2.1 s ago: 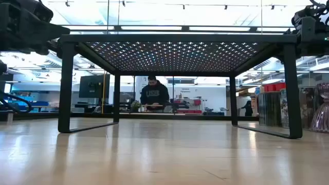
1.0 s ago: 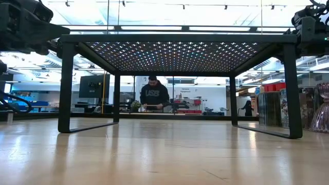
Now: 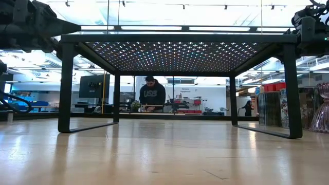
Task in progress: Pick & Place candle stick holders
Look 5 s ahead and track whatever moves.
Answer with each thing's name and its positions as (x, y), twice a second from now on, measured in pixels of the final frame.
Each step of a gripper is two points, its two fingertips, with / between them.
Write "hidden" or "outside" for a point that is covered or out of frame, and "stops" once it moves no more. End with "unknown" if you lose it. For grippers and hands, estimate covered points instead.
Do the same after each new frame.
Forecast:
robot's left gripper: (92, 46)/(82, 28) (92, 47)/(89, 28) stops
robot's right gripper: (254, 48)/(253, 49) (257, 26)/(256, 30) outside outside outside outside/(262, 9) outside/(254, 6) (252, 8)/(266, 14) (258, 28)/(273, 31) (273, 62)/(288, 61) (272, 85)/(288, 87)

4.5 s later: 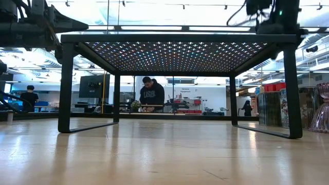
ribbed cylindrical glass candle holder: (270, 109) (270, 109) (270, 109) (270, 109) (269, 109) (268, 108) (262, 82) (242, 48) (223, 15) (208, 21) (196, 23)
robot's left gripper: (92, 47)/(89, 28) (92, 48)/(89, 27) (92, 48)/(89, 27) (92, 48)/(89, 27) (92, 48)/(89, 27) (92, 48)/(89, 27) (92, 41)/(87, 18) stops
robot's right gripper: (273, 62)/(288, 61) (272, 85)/(288, 87) (259, 86)/(278, 90) (260, 90)/(279, 93) (260, 99)/(278, 102) (262, 106)/(277, 106) (253, 77)/(265, 79) (237, 13)/(247, 26) (219, 7)/(225, 23) (206, 14)/(214, 28) (170, 11)/(178, 26)

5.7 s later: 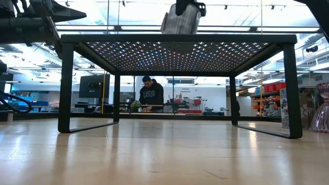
ribbed cylindrical glass candle holder: (181, 24) (161, 29) (149, 34) (146, 38) (144, 39) stops
robot's right gripper: (178, 17)/(185, 31) (150, 16)/(160, 33) (145, 26)/(155, 41) (143, 26)/(155, 42) (139, 25)/(151, 41) (136, 23)/(148, 39) stops

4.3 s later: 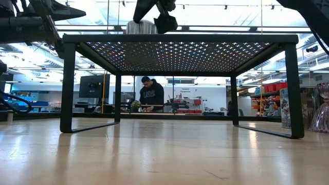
ribbed cylindrical glass candle holder: (303, 108) (303, 108) (303, 108) (303, 108) (303, 108) (303, 108) (303, 108) (303, 108) (303, 108) (302, 108) (294, 88)
robot's right gripper: (135, 22)/(149, 40) (135, 21)/(148, 40) (144, 23)/(156, 37) (193, 14)/(204, 22) (286, 35)/(299, 45) (316, 56)/(326, 72) (303, 63)/(313, 77) (297, 80)/(304, 85) (295, 89)/(299, 91) (300, 103)/(304, 102) (292, 101)/(297, 102)

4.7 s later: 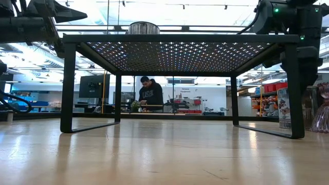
ribbed cylindrical glass candle holder: (301, 108) (290, 75) (278, 42) (266, 10) (220, 12) (202, 20) (191, 29) (188, 31) (186, 31) (182, 36) (179, 40)
robot's right gripper: (294, 101)/(299, 103) (291, 101)/(297, 102) (278, 59)/(284, 64) outside/(268, 15) (221, 3)/(222, 20) (193, 6)/(198, 23) (185, 19)/(192, 32) (182, 21)/(189, 34) (182, 20)/(187, 35) (177, 17)/(183, 33) (179, 23)/(184, 35)

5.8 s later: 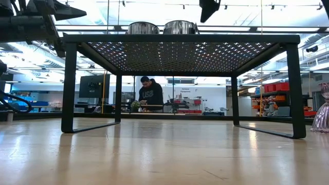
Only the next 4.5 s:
pink glass candlestick holder: (326, 109) (326, 109) (326, 109) (326, 109) (327, 110) (328, 111) (325, 105) (300, 49) hidden hidden
robot's left gripper: (90, 37)/(87, 15) (90, 37)/(86, 13) (90, 31)/(82, 4) (90, 32)/(82, 4) (90, 32)/(82, 4) (90, 33)/(83, 5) (90, 35)/(84, 8) (103, 2)/outside outside outside
robot's right gripper: (203, 5)/(203, 22) (244, 30)/(243, 41) (302, 47)/(301, 53) outside/(328, 63) outside outside outside (303, 38)/(303, 38) outside outside

